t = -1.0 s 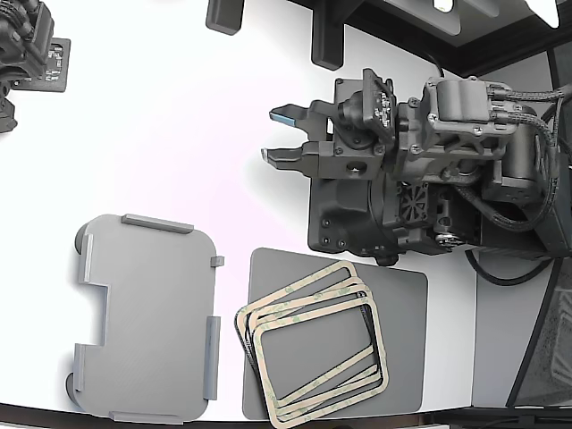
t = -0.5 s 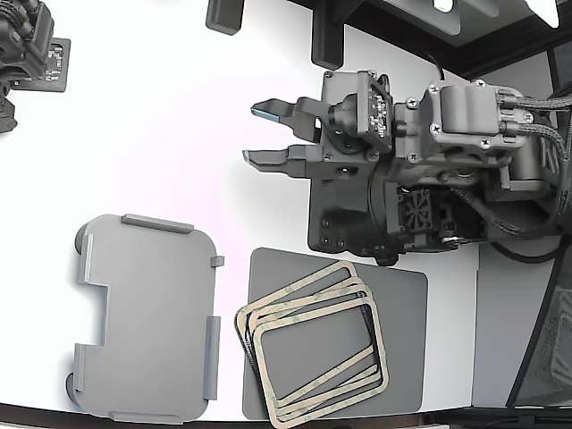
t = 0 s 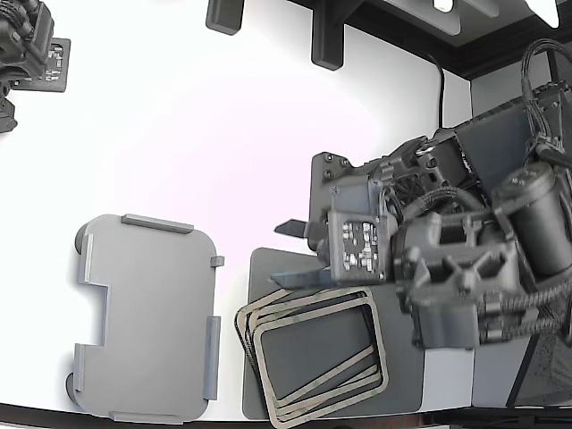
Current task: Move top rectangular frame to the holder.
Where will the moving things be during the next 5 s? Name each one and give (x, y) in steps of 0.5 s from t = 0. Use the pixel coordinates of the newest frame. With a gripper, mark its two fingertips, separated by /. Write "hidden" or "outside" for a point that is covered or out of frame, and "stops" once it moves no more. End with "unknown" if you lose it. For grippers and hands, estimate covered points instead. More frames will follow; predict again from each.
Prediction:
tan rectangular frame: (322, 359) (322, 359) (322, 359) (322, 359) (322, 359) (322, 359) (322, 359) (322, 359) (322, 359) (315, 369) (252, 365)
right gripper: (274, 230)/(271, 277) (325, 306)/(331, 346) (305, 305)/(311, 343) (300, 308)/(306, 341) (297, 309)/(303, 337) (295, 309)/(301, 333) (294, 310)/(299, 328) (295, 314)/(298, 322) (294, 314)/(296, 319) (299, 311)/(298, 317) (269, 301)/(266, 309)

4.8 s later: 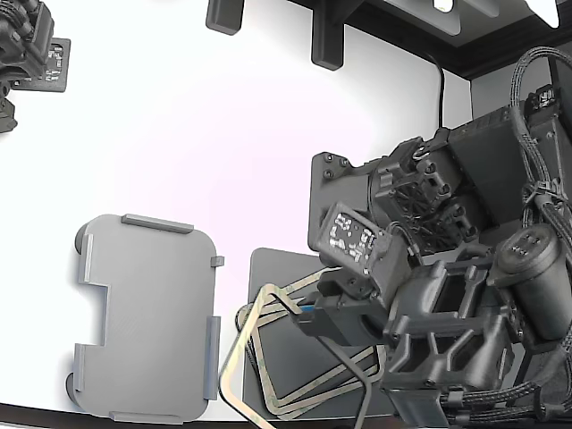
tan rectangular frame: (298, 383) (184, 340) (160, 335) (148, 330) (154, 325) (154, 320) (153, 318) stops
right gripper: (298, 309)/(294, 317) (225, 290)/(223, 298) (203, 290)/(202, 298) (195, 290)/(193, 298) (200, 287)/(198, 295) (201, 282)/(199, 290) (201, 282)/(199, 290) (200, 282)/(199, 290) (194, 278)/(191, 293) (199, 242)/(181, 263) (240, 141)/(221, 175)

